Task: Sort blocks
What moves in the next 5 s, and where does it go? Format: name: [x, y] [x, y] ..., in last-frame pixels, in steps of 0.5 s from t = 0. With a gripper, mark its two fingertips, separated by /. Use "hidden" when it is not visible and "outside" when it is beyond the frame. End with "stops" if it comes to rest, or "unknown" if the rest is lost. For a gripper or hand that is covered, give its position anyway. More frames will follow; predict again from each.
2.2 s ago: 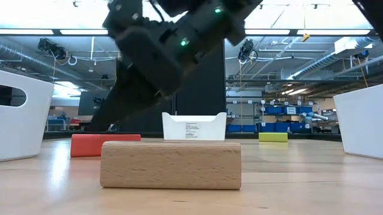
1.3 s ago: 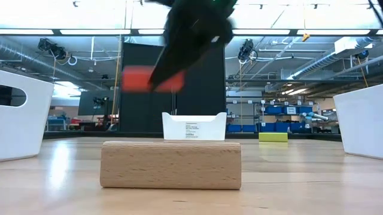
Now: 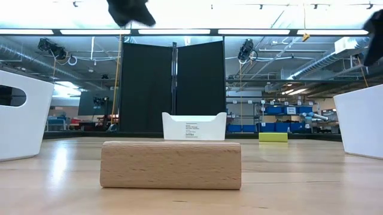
natural wood block: [171, 165] [171, 165] [171, 165] hidden hidden [5, 58] hidden hidden hidden hidden hidden
yellow-green block: [273, 137] [273, 137] [273, 137] [273, 137] [273, 137] [273, 137] [273, 137] [273, 137] [270, 134] [246, 114] [209, 96]
robot's left gripper: [152, 22]/[144, 1] [162, 75]/[127, 51] [163, 153]/[107, 162] [159, 172]/[153, 176] outside outside [0, 49]/outside outside outside outside outside
robot's right gripper: outside/[372, 68] [338, 56]/[328, 65] [287, 52]/[285, 59] [268, 50]/[269, 56] [259, 58]/[263, 61] [248, 71]/[253, 73] [254, 85]/[260, 87] [271, 127]/[275, 125] [278, 143]/[280, 141] [247, 111]/[248, 111] [204, 102]/[206, 102]

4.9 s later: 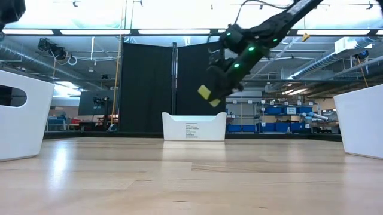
robot's left gripper: outside outside [107, 12]/[107, 7] [105, 36]/[105, 36] [93, 42]/[93, 42] [89, 42]/[89, 42] [96, 52]/[96, 52] [100, 56]/[100, 56] [103, 64]/[102, 63] [103, 62]/[103, 61] [103, 61]/[103, 60]
robot's right gripper: [212, 99]/[213, 100] [201, 98]/[208, 100] [233, 46]/[233, 46] [288, 51]/[288, 51] [300, 61]/[300, 61] [307, 49]/[307, 49] [310, 50]/[310, 50] [309, 54]/[309, 54] [307, 63]/[305, 64] stops

